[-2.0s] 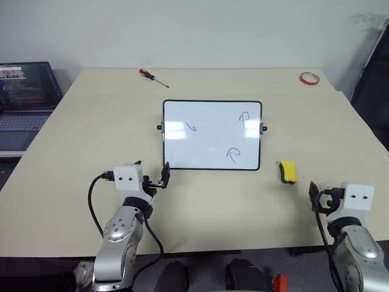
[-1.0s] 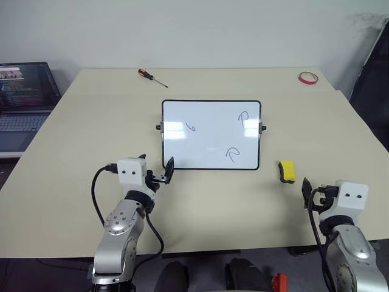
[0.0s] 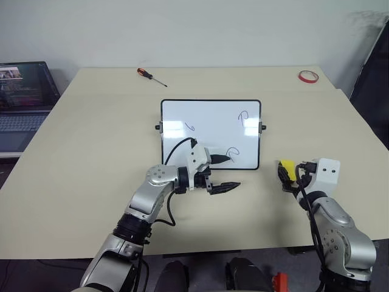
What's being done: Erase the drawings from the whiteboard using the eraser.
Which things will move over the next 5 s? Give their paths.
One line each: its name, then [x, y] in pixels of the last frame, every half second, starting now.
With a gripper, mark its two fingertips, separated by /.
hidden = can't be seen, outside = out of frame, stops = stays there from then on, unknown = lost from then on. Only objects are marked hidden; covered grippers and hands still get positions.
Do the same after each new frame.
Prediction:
yellow and black eraser: [288, 172] [288, 172] [287, 172] [287, 170] [293, 164] [281, 128] [255, 113] [248, 120] [245, 128] [240, 115] [239, 121]
left gripper: [231, 158]/[241, 183] [226, 162]/[236, 187] [222, 164]/[232, 189] [222, 162]/[233, 187] [216, 148]/[231, 169] [198, 138]/[219, 151] [198, 134]/[220, 148] [197, 135]/[220, 148] stops
right gripper: [280, 162]/[311, 164] [276, 163]/[307, 161] [272, 163]/[301, 159] [278, 162]/[293, 160] [284, 156]/[300, 156] [271, 123]/[287, 124] [245, 110]/[260, 109] [238, 116]/[253, 115] [237, 125]/[252, 124] [234, 114]/[246, 110] [234, 119]/[246, 115]

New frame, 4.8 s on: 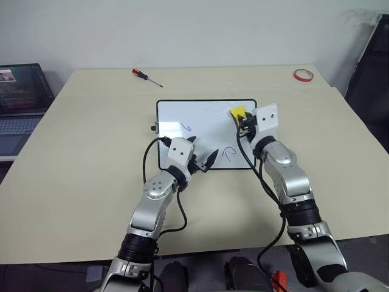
yellow and black eraser: [239, 117] [239, 125] [239, 125] [239, 125] [239, 125] [239, 125] [239, 125] [240, 125] [241, 125] [243, 124] [245, 119]
left gripper: [196, 136]/[218, 149] [196, 137]/[218, 149] [197, 137]/[219, 149] [200, 140]/[222, 152] [200, 144]/[222, 156] stops
right gripper: [233, 116]/[246, 112] [235, 123]/[247, 119] [236, 122]/[256, 118] [243, 118]/[268, 115] [234, 123]/[260, 117] [229, 131]/[257, 121] [227, 130]/[254, 121] [227, 129]/[252, 122] [232, 126]/[250, 123] [235, 124]/[250, 123] [238, 120]/[252, 118]

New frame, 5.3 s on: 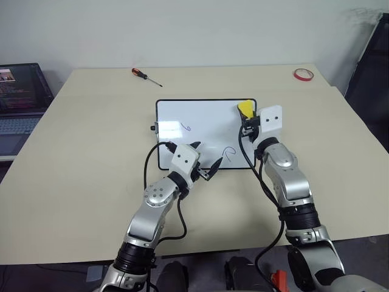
yellow and black eraser: [247, 112] [249, 121] [250, 123] [248, 116] [247, 129] [252, 128] [251, 130] [237, 139] [239, 141] [236, 143] [233, 145]
left gripper: [201, 142]/[222, 157] [201, 143]/[222, 158] [201, 143]/[223, 158] [202, 143]/[224, 158] [202, 145]/[223, 160] [202, 149]/[223, 164] [194, 162]/[216, 178] [192, 159]/[215, 175] [194, 156]/[216, 172] stops
right gripper: [240, 113]/[254, 111] [242, 120]/[256, 116] [243, 122]/[257, 118] [241, 115]/[255, 111] [239, 129]/[254, 125] [244, 130]/[259, 124] [243, 133]/[257, 127] [230, 142]/[242, 135] [233, 145]/[245, 137] [231, 147]/[242, 139] [229, 150]/[238, 140]

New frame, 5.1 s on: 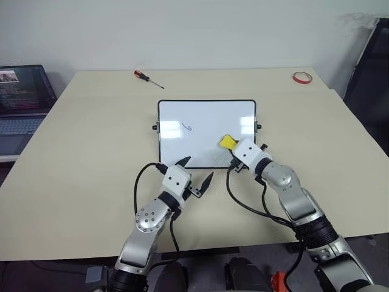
yellow and black eraser: [232, 145] [232, 148] [229, 151] [224, 145] [212, 134] [203, 135] [194, 135] [187, 132] [192, 123] [198, 133] [198, 136]
left gripper: [191, 156]/[213, 172] [190, 157]/[213, 172] [182, 155]/[206, 169] [158, 149]/[186, 157] [158, 149]/[185, 158] [157, 150]/[185, 158] [157, 151]/[184, 159] [156, 151]/[184, 160] [157, 149]/[184, 158] [158, 149]/[186, 157] [160, 149]/[187, 157]
right gripper: [229, 150]/[238, 141] [227, 152]/[236, 144] [223, 155]/[232, 146] [218, 148]/[229, 140] [207, 139]/[216, 130] [199, 139]/[207, 130] [191, 140]/[198, 130] [186, 137]/[191, 127] [185, 128]/[194, 118] [192, 137]/[201, 128] [193, 140]/[201, 130]

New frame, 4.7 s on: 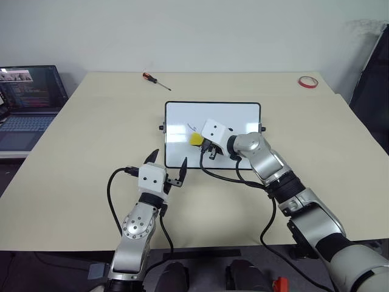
yellow and black eraser: [201, 142] [196, 132] [191, 122] [184, 128] [179, 131] [177, 133] [185, 109] [186, 107] [217, 116] [257, 125] [309, 147]
left gripper: [159, 148]/[187, 157] [160, 149]/[188, 157] [162, 149]/[189, 158] [162, 149]/[189, 158] [162, 150]/[189, 158] [162, 149]/[189, 157] [163, 148]/[190, 156] [163, 148]/[191, 157] [179, 142]/[204, 155] [198, 135]/[220, 153] [233, 143]/[245, 169]
right gripper: [197, 146]/[205, 136] [190, 136]/[198, 126] [184, 126]/[192, 116] [180, 133]/[186, 122] [176, 137]/[181, 125] [174, 139]/[179, 128] [179, 114]/[187, 104] [180, 112]/[188, 102] [211, 119]/[221, 110] [250, 128]/[262, 119] [299, 142]/[314, 140]

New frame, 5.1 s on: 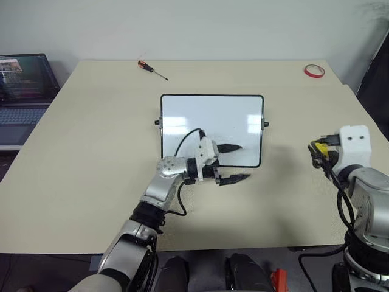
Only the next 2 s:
yellow and black eraser: [321, 153] [310, 165] [302, 169] [298, 170] [296, 170]
left gripper: [242, 147]/[251, 175] [255, 158]/[260, 188] [253, 160]/[258, 189] [249, 159]/[254, 188] [239, 159]/[246, 187]
right gripper: [309, 146]/[326, 145] [300, 159]/[318, 159] [292, 162]/[311, 160] [288, 163]/[310, 156] [288, 164]/[314, 151]

